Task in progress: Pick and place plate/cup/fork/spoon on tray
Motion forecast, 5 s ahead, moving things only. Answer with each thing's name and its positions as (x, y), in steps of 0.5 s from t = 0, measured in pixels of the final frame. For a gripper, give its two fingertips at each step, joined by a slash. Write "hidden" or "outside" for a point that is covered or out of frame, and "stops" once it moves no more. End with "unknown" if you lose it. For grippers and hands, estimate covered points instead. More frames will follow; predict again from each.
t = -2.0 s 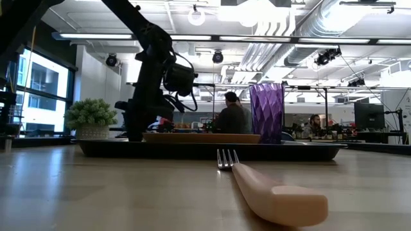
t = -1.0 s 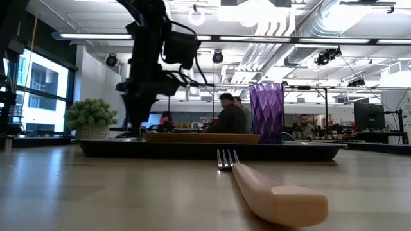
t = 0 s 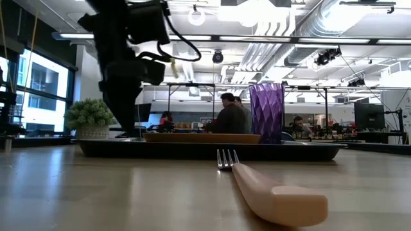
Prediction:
robot's left gripper: (131, 133)/(131, 133) (136, 128)/(136, 127) (139, 140)/(140, 140) (133, 151)/(134, 150) (130, 146)/(131, 146) (127, 112)/(128, 111) (123, 87)/(124, 86) (123, 109)/(123, 109) (128, 133)/(129, 133) (134, 146)/(134, 146) (131, 151)/(131, 151)

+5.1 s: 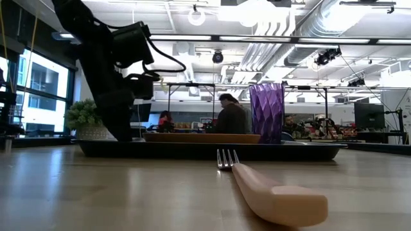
robot's left gripper: (130, 150)/(130, 150) (133, 136)/(133, 136) (115, 132)/(115, 132) (113, 137)/(113, 137) (113, 141)/(113, 141) (112, 145)/(112, 146) (111, 131)/(111, 131) (129, 85)/(129, 84) (129, 71)/(130, 69) stops
robot's right gripper: outside outside outside outside outside outside outside (240, 7)/(245, 12) (245, 32)/(249, 38) (260, 55)/(268, 60) (256, 76)/(263, 80)

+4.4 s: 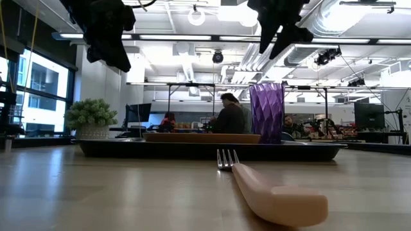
robot's right gripper: (261, 54)/(270, 59) (256, 73)/(263, 77) (257, 84)/(264, 87) (259, 87)/(264, 89) (261, 88)/(262, 88) (262, 88)/(262, 88) (259, 83)/(259, 83) (259, 86)/(259, 86) (259, 89)/(259, 89) (258, 93)/(258, 93) (259, 93)/(259, 93)

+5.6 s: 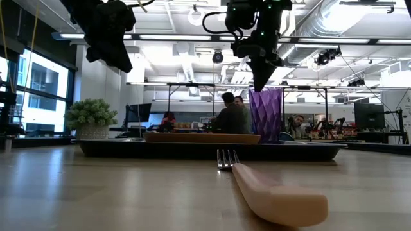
robot's right gripper: (258, 93)/(259, 93) (258, 93)/(262, 93) (250, 73)/(253, 74) (244, 46)/(250, 49) (250, 31)/(257, 35) (266, 26)/(276, 30) (260, 81)/(277, 86) (255, 125)/(271, 130) (251, 129)/(265, 133) (253, 140)/(264, 143) (254, 142)/(263, 144)

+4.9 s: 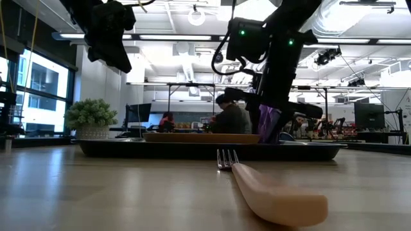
orange-brown plate: (202, 139) (202, 139) (205, 139) (213, 138) stops
robot's right gripper: (253, 142)/(264, 144) (257, 142)/(257, 142) (263, 141)/(263, 141) (268, 136)/(269, 136) (267, 137)/(268, 137) (263, 139)/(263, 139) (264, 140)/(264, 140) (266, 140)/(267, 140) (263, 139)/(269, 140) (264, 125)/(270, 125) (243, 86)/(250, 88)

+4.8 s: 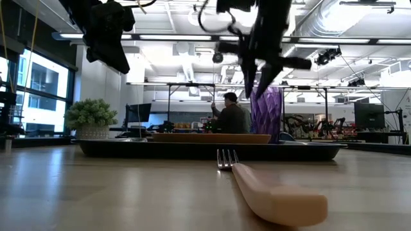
robot's left gripper: (128, 73)/(129, 71) (126, 73)/(129, 68) (126, 67)/(135, 56) (135, 47)/(144, 32) (150, 21)/outside outside outside (137, 24)/(139, 19) (104, 38)/(106, 35) stops
robot's right gripper: (248, 101)/(255, 102) (248, 81)/(255, 83) (263, 60)/(270, 63) (264, 42)/(270, 45) (263, 37)/(269, 40) (266, 26)/(271, 29) (271, 14)/(277, 19) outside/(268, 7) (258, 39)/(269, 47) (245, 81)/(265, 91) (220, 132)/(247, 145)

